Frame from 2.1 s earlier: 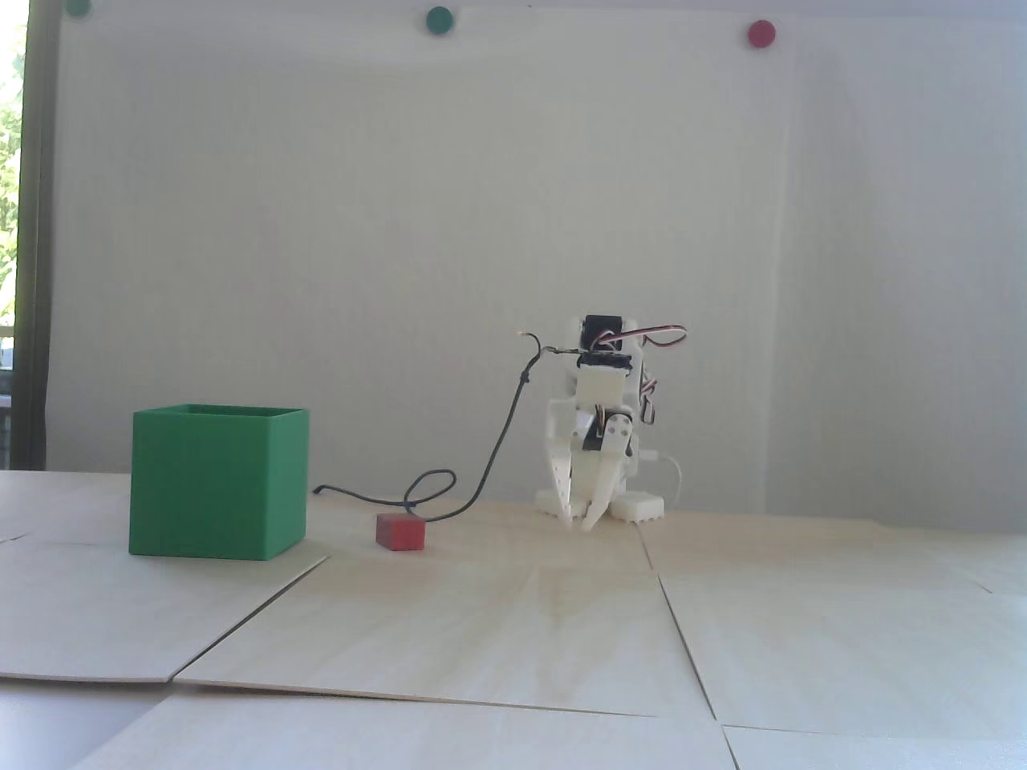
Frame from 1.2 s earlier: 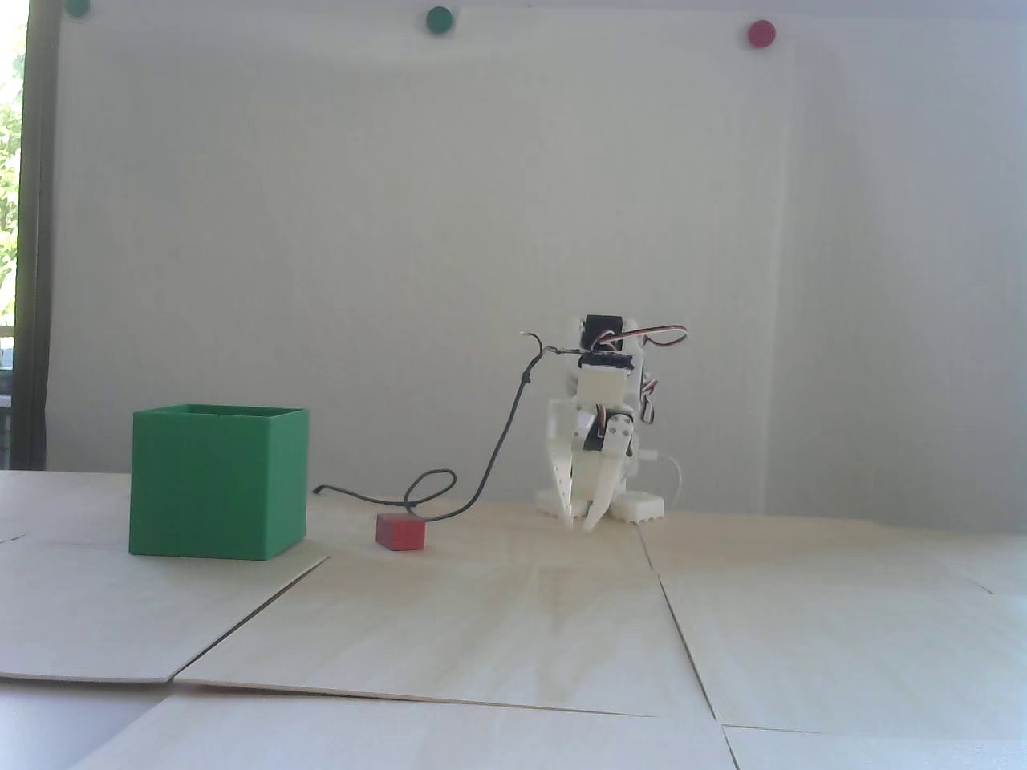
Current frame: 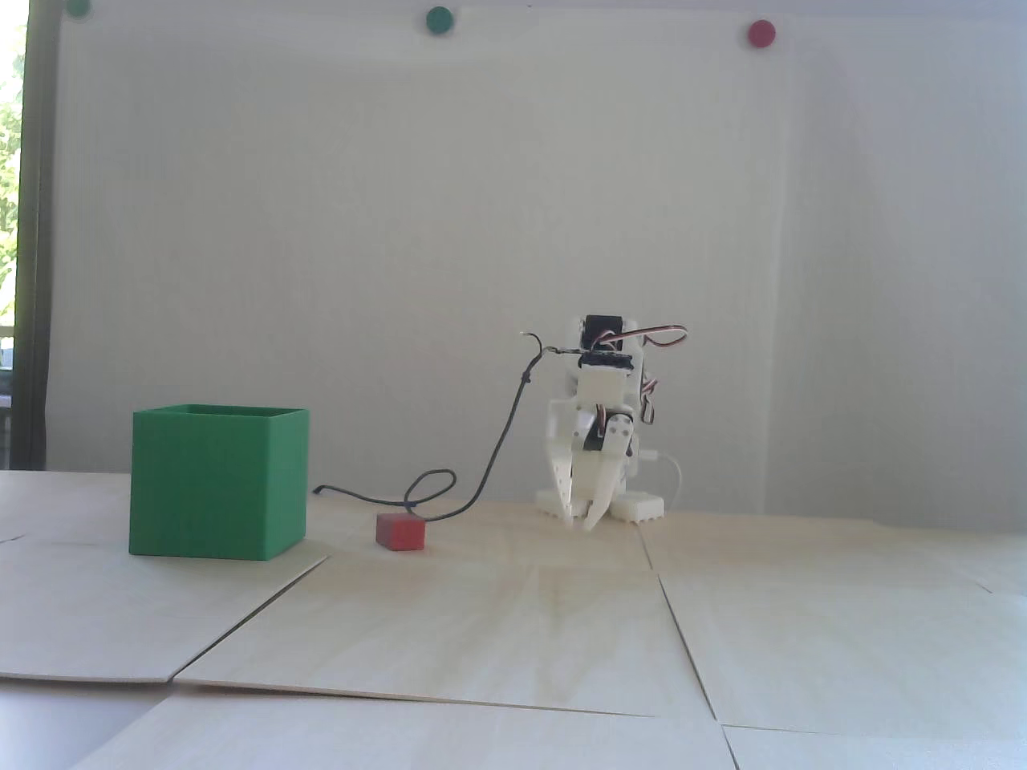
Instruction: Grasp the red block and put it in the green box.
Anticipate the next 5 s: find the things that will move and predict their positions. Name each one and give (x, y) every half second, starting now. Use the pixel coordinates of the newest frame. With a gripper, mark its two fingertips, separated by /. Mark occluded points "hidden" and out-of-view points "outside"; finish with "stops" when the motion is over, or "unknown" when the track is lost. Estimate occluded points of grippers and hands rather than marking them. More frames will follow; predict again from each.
gripper: (575, 517)/(575, 517) (575, 517)/(575, 517) (575, 517)/(575, 517) (575, 517)/(575, 517) (575, 517)/(575, 517) (575, 517)/(575, 517) (563, 450)/(563, 450) (560, 393)/(561, 393) (505, 461)/(505, 461) (476, 479)/(476, 479) (447, 472)/(447, 472)

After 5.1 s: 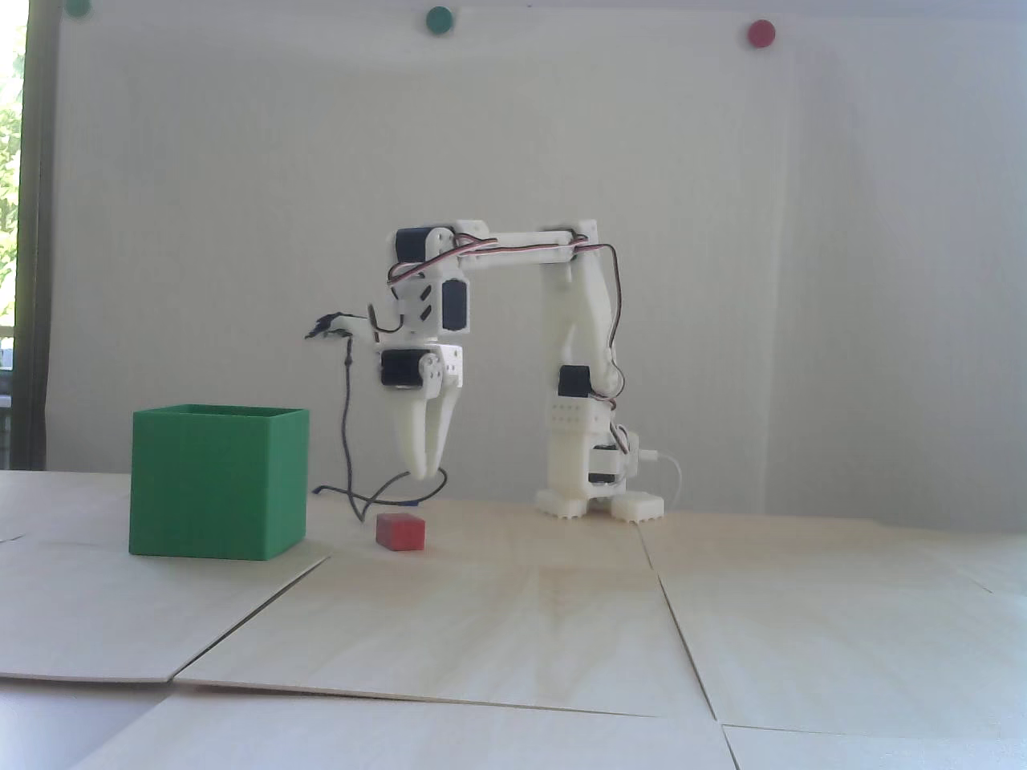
red block: (400, 531) (400, 531) (400, 531) (400, 531) (400, 531) (400, 531) (400, 531) (400, 532) (400, 482) (401, 397) (363, 350)
gripper: (433, 474)/(433, 474) (427, 478)/(408, 485) (423, 479)/(399, 492) (418, 522)/(397, 543) (417, 526)/(412, 546) (409, 531)/(417, 547) (405, 534)/(417, 548) (405, 536)/(409, 542) (402, 514)/(404, 518) (394, 399)/(393, 396) (364, 327)/(364, 315)

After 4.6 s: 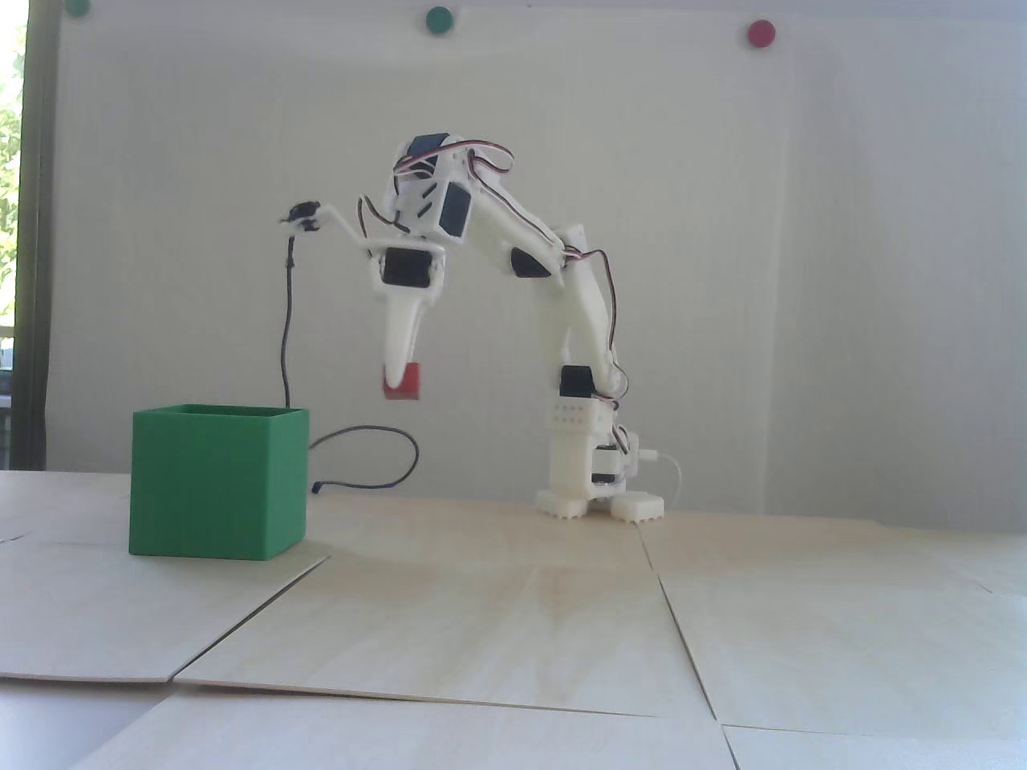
red block: (401, 380) (353, 343) (305, 306) (262, 267) (242, 229) hidden hidden hidden hidden hidden hidden
gripper: (383, 391)/(381, 387) (368, 350)/(368, 339) (295, 327)/(291, 313) (246, 251)/(246, 230) (233, 218)/(237, 186) (246, 242)/(246, 242) (433, 291)/(433, 291) (547, 341)/(547, 340) (564, 449)/(564, 449) (575, 515)/(575, 515) (575, 516)/(575, 516)

